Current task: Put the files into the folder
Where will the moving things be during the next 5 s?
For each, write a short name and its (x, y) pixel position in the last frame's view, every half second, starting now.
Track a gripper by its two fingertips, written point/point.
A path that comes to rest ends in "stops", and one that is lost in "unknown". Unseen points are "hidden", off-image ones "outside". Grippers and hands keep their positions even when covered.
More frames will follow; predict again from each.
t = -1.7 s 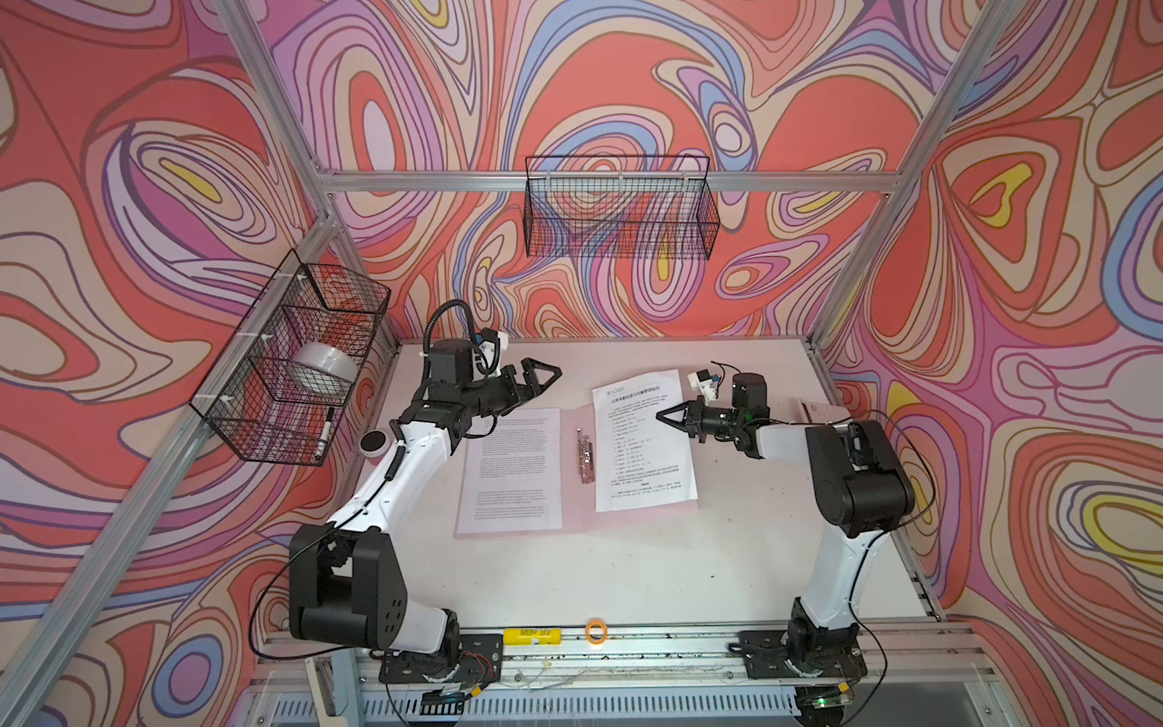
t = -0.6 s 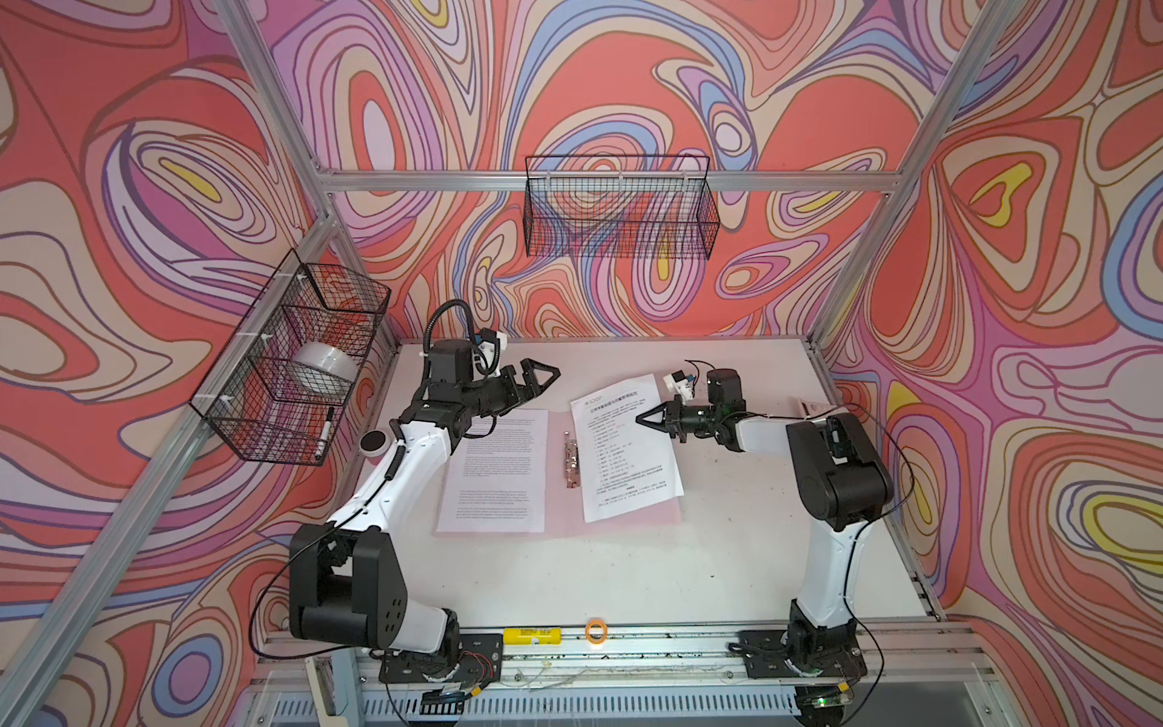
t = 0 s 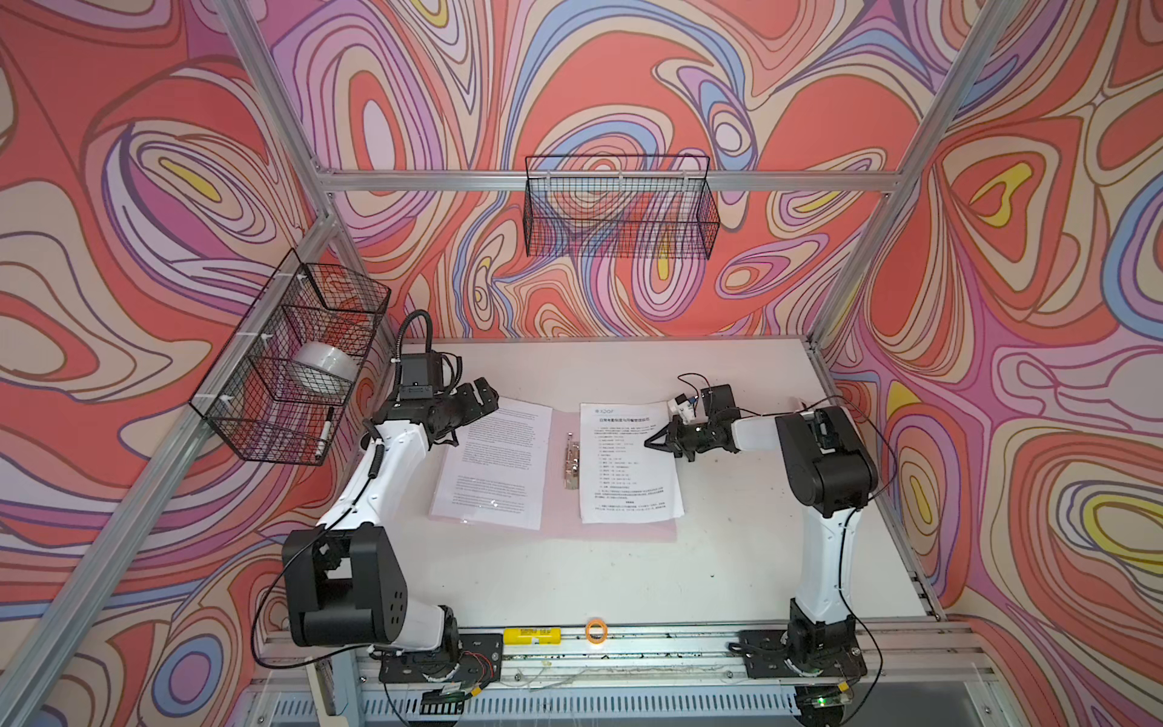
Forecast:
white printed sheet with heading: (627, 462) (629, 462) (631, 461) (635, 459) (638, 455) (642, 450) (646, 454) (649, 470) stops
pink folder: (558, 469) (558, 468) (560, 468) (566, 467) (576, 468) (586, 469) stops
robot's left gripper: (457, 416)/(495, 396) (432, 429)/(468, 406) (446, 446)/(477, 426) (464, 439)/(476, 429) (479, 426)/(480, 426) (485, 430)/(485, 430) stops
robot's right gripper: (647, 445)/(647, 445) (649, 444)/(649, 444) (649, 444)/(649, 444) (652, 443)/(652, 443) (650, 435)/(650, 435) (656, 414)/(656, 414) (662, 430)/(662, 430) (671, 454)/(671, 454) stops

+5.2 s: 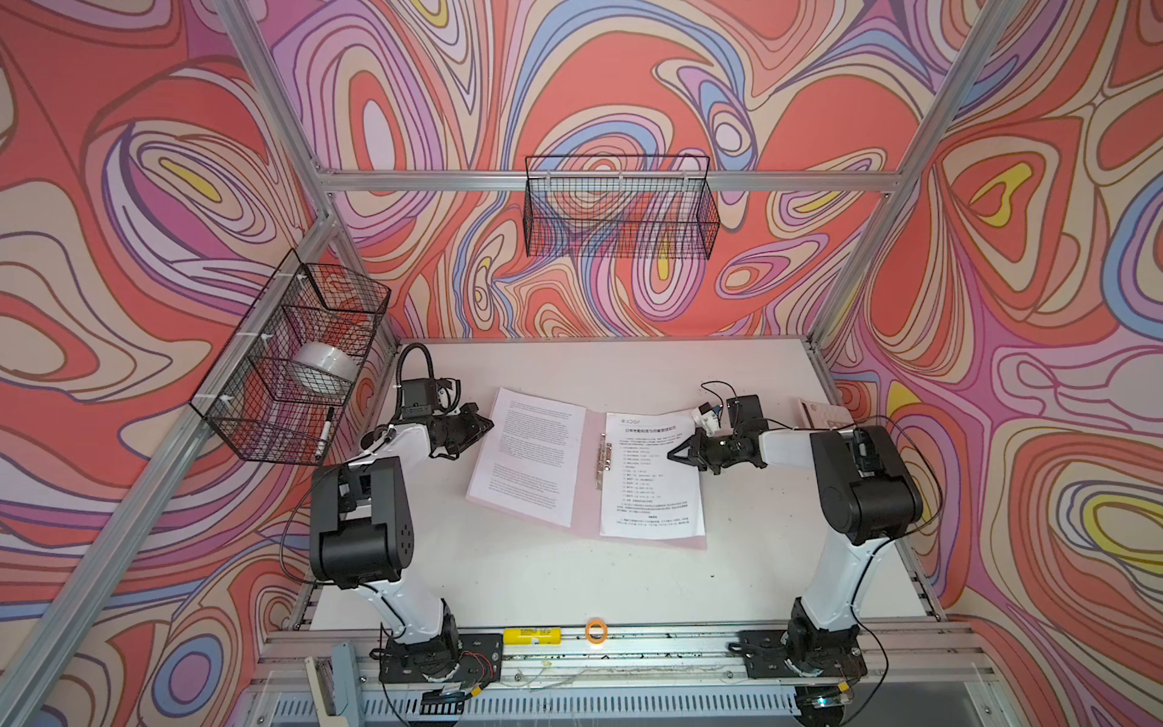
robot's right gripper: (668, 456)/(668, 456) (666, 449)/(666, 449) (667, 456)/(667, 456) (666, 449)/(681, 459) (674, 447)/(696, 456) (681, 455)/(707, 464) (678, 437)/(702, 444) (615, 431)/(629, 433) (599, 438)/(608, 440) (592, 436)/(601, 438) (591, 440)/(599, 441)

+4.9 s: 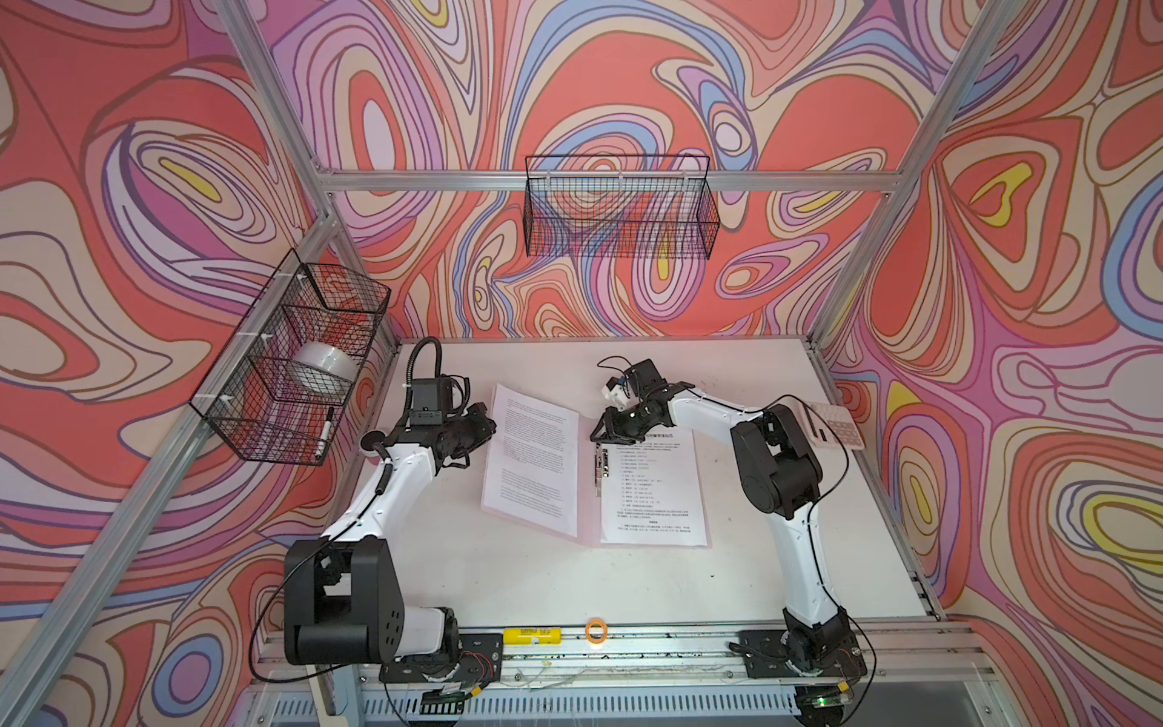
robot's right gripper: (591, 439)/(599, 440) (589, 441)/(596, 442) (586, 440)/(593, 442) (586, 455)/(594, 456) (602, 443)/(608, 444) (606, 471)/(613, 475) (596, 479)/(602, 484) (592, 478)/(597, 482) (594, 482)/(594, 482) (595, 486)/(595, 486) (598, 494)/(598, 494)

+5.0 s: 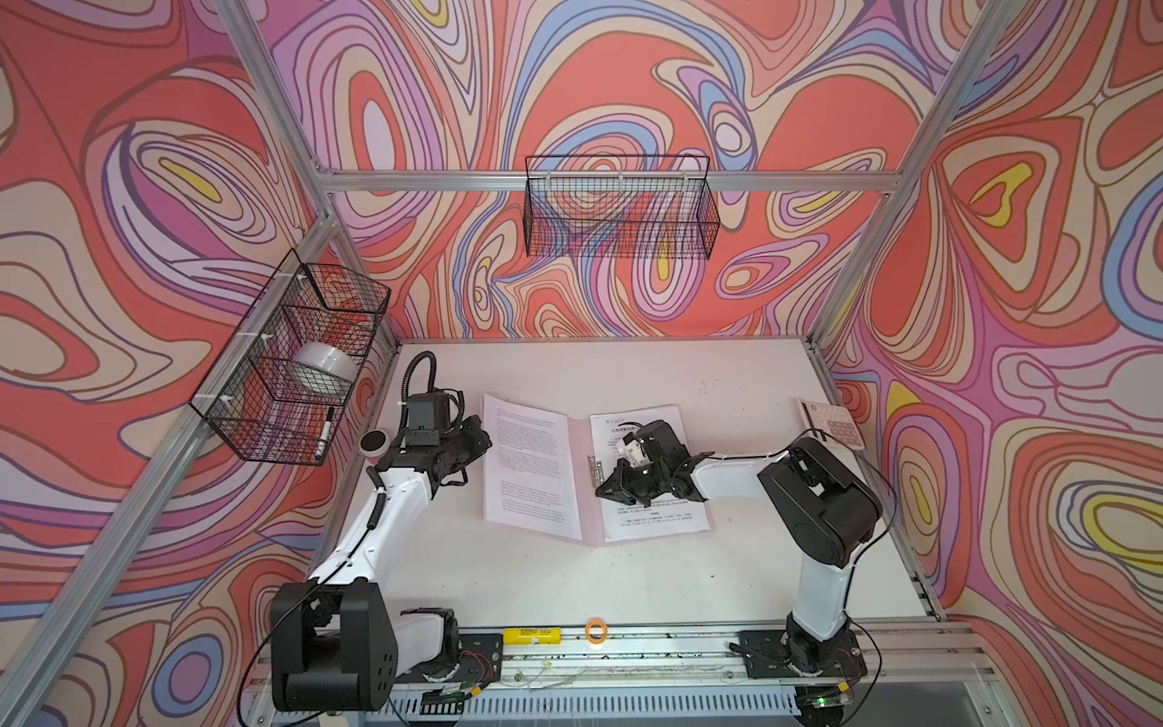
white printed sheet with heading: (645, 471) (646, 470) (646, 469) (646, 470) (640, 474) (612, 473) (607, 470) (611, 470) (606, 469) (605, 469) hidden
pink folder: (591, 469) (592, 469) (591, 468) (589, 468) (586, 467) (567, 460) (566, 458) (574, 457) (583, 455) (595, 456) (602, 466)
robot's left gripper: (486, 436)/(486, 436) (486, 436)/(486, 436) (488, 435)/(488, 435) (488, 431)/(488, 431) (490, 431)/(491, 431) (486, 400)/(486, 399) (493, 400)/(499, 396) (516, 393)/(526, 382) (555, 391)/(559, 380) (580, 422)/(591, 415) (599, 455)/(609, 451)
robot's right gripper: (598, 494)/(598, 494) (601, 496)/(601, 496) (599, 495)/(599, 495) (594, 494)/(594, 494) (593, 490)/(604, 497) (661, 453)/(676, 463) (659, 468)/(674, 478) (649, 467)/(661, 477) (645, 467)/(654, 477) (657, 458)/(669, 468) (664, 406)/(677, 415)

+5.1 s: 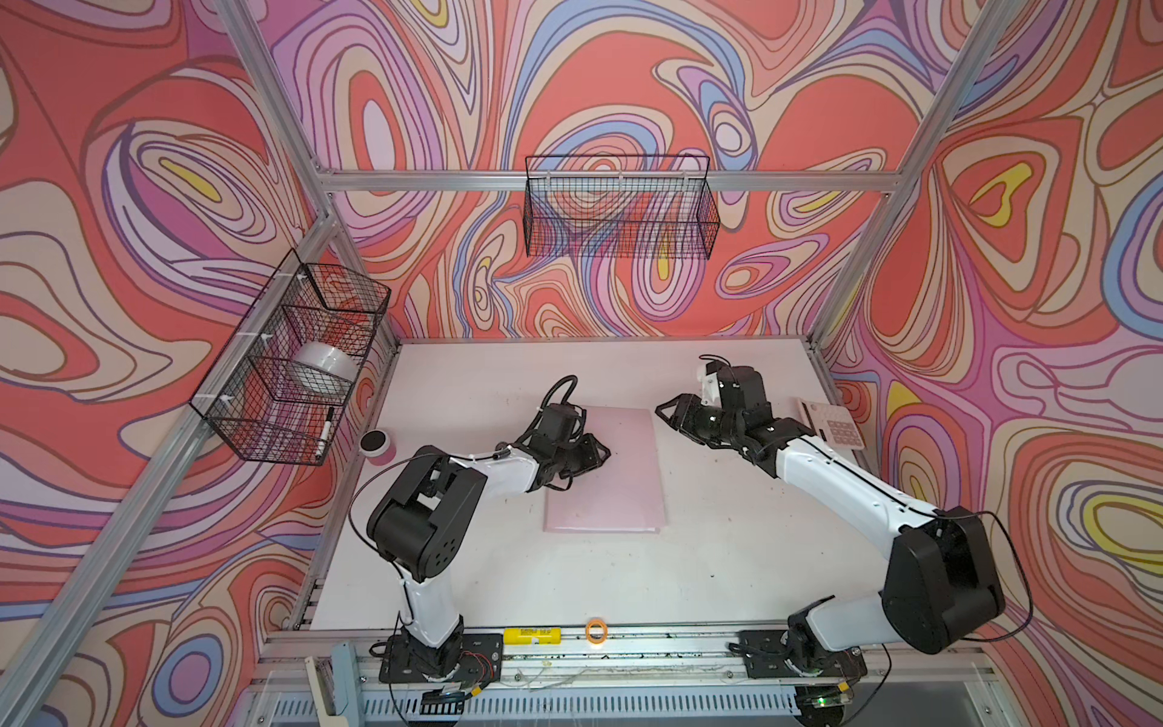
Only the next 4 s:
robot's left gripper: (600, 458)/(609, 454) (596, 458)/(605, 454) (586, 454)/(598, 451) (563, 419)/(586, 416) (520, 400)/(560, 398) (457, 452)/(503, 454) (424, 454)/(469, 446) (434, 443)/(479, 437) (436, 442)/(479, 436)
robot's right gripper: (656, 410)/(669, 418) (626, 460)/(637, 466) (618, 467)/(629, 472) (619, 460)/(630, 465) (617, 432)/(634, 438) (652, 414)/(693, 416) (717, 410)/(765, 410) (739, 434)/(783, 438) (736, 417)/(778, 421)

